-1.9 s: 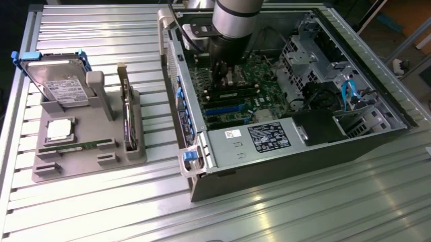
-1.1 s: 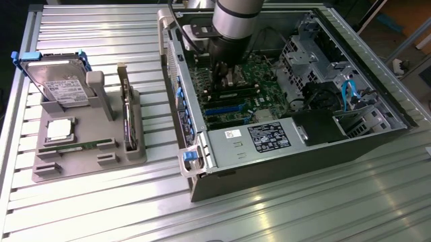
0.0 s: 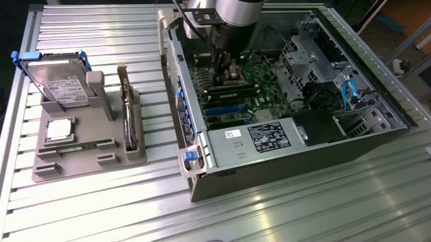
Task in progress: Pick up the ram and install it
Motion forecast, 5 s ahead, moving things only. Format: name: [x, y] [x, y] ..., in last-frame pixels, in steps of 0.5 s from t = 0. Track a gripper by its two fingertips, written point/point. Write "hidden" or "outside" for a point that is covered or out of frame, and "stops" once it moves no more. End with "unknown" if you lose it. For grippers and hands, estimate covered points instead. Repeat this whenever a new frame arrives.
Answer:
gripper: [218, 84]/[218, 84] [219, 81]/[219, 82] [220, 79]/[220, 80] [220, 77]/[220, 77] [221, 74]/[221, 74] [222, 72]/[222, 72] [222, 72]/[222, 72] [224, 72]/[224, 72] [229, 71]/[229, 71] [236, 71]/[236, 71] [242, 70]/[242, 70]

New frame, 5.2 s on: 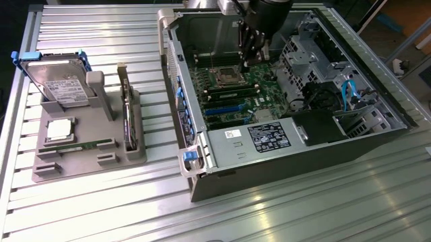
gripper: [244, 70]/[244, 70] [249, 69]/[249, 69] [254, 69]/[254, 69] [254, 69]/[254, 69] [255, 66]/[255, 66] [257, 62]/[257, 62] [260, 58]/[260, 59] [262, 55]/[262, 55] stops

